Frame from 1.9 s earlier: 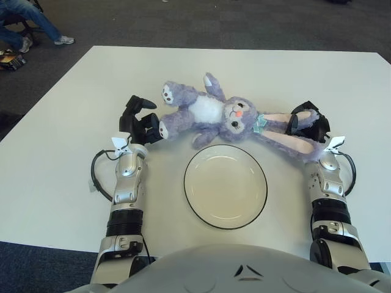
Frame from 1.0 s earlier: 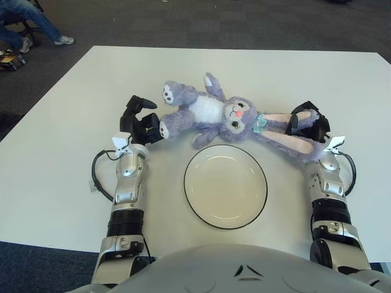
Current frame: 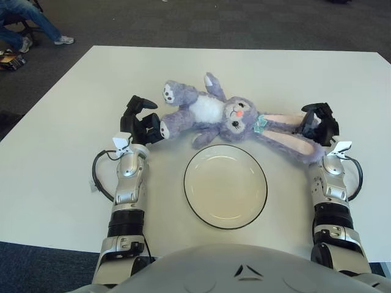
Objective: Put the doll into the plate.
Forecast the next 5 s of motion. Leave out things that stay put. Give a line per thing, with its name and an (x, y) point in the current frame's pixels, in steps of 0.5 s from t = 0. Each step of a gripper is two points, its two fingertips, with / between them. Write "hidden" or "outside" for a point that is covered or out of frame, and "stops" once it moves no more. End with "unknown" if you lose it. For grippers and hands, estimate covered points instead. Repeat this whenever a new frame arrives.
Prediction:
left gripper: (154, 114)/(158, 107) (154, 114)/(158, 107) (155, 114)/(158, 107) (156, 113)/(160, 107) (157, 113)/(160, 106) (158, 113)/(161, 106) (158, 113)/(162, 107) (159, 112)/(163, 106) stops
right gripper: (310, 112)/(302, 109) (334, 108)/(324, 98) (343, 103)/(356, 92) (362, 92)/(382, 83) (356, 83)/(379, 67) (332, 82)/(340, 58) (313, 100)/(322, 62) (302, 106)/(309, 58) (282, 118)/(279, 69) (268, 117)/(263, 70) (251, 125)/(245, 79)

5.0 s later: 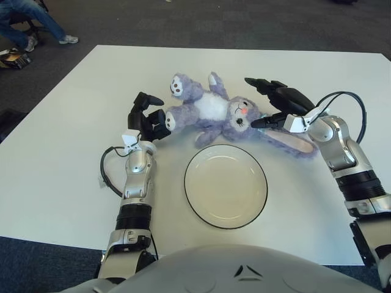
right gripper: (251, 125)/(245, 79) (246, 123)/(239, 77) (240, 126)/(234, 81) (236, 126)/(229, 83) (233, 131)/(225, 89) (232, 136)/(223, 94) (232, 138)/(223, 97) (234, 140)/(225, 98) (234, 139)/(228, 99) (235, 137)/(231, 101) (236, 136)/(233, 101)

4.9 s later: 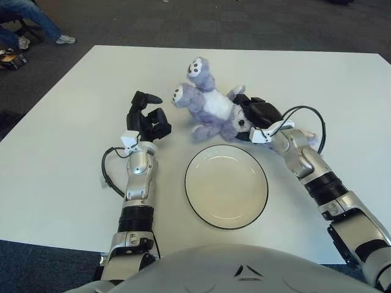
purple plush rabbit doll: (228, 112) (230, 112) (232, 113) (235, 113) (239, 110) (244, 106) (251, 97) (251, 92) (253, 96) (256, 106) (257, 122)
right gripper: (236, 136)/(233, 101) (239, 136)/(235, 102) (241, 136)/(236, 102) (244, 136)/(238, 102) (248, 133)/(243, 100) (253, 130)/(250, 98) (259, 123)/(258, 88) (262, 122)/(260, 83) (267, 129)/(263, 85) (273, 139)/(266, 94) (281, 153)/(265, 108)

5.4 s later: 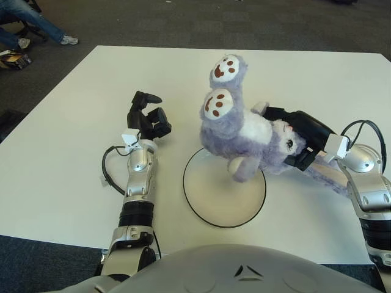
purple plush rabbit doll: (257, 132) (255, 142) (254, 153) (252, 163) (249, 165) (245, 165) (244, 162) (239, 158) (230, 164) (229, 171) (227, 166)
right gripper: (284, 161)/(263, 115) (287, 169)/(261, 122) (289, 177)/(258, 128) (291, 185)/(255, 134) (290, 186)/(252, 137) (288, 186)/(249, 138) (284, 184)/(249, 137) (279, 183)/(247, 137) (272, 186)/(239, 136) (274, 189)/(234, 131) (272, 181)/(235, 127)

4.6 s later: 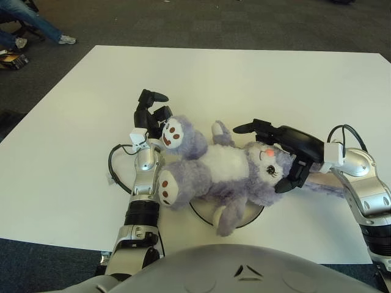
purple plush rabbit doll: (230, 172) (227, 164) (223, 160) (221, 161) (224, 174) (225, 180) stops
right gripper: (275, 190)/(233, 130) (271, 178)/(235, 126) (268, 167)/(236, 121) (269, 161)/(237, 114) (271, 161)/(243, 108) (271, 155)/(247, 102) (273, 149)/(249, 96) (280, 135)/(267, 78) (292, 118)/(291, 63) (309, 101)/(321, 58) (321, 87)/(338, 58)

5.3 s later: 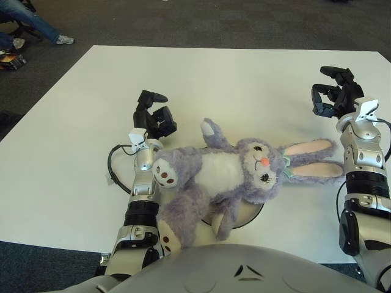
purple plush rabbit doll: (225, 180) (225, 180) (225, 180) (224, 180) (221, 181) (218, 182) (214, 183) stops
cream plate with dark rim: (225, 187) (225, 187) (225, 187) (224, 187) (222, 187) (220, 188) stops
left gripper: (166, 107)/(168, 100) (165, 107)/(167, 101) (165, 107)/(167, 101) (163, 108)/(166, 101) (162, 109)/(165, 102) (161, 110)/(164, 104) (160, 112)/(162, 105) (159, 112)/(161, 106) stops
right gripper: (313, 88)/(321, 69) (302, 101)/(304, 96) (298, 104)/(298, 101) (292, 106)/(292, 101) (288, 108)/(286, 104) (283, 111)/(280, 108) (278, 114)/(274, 111) stops

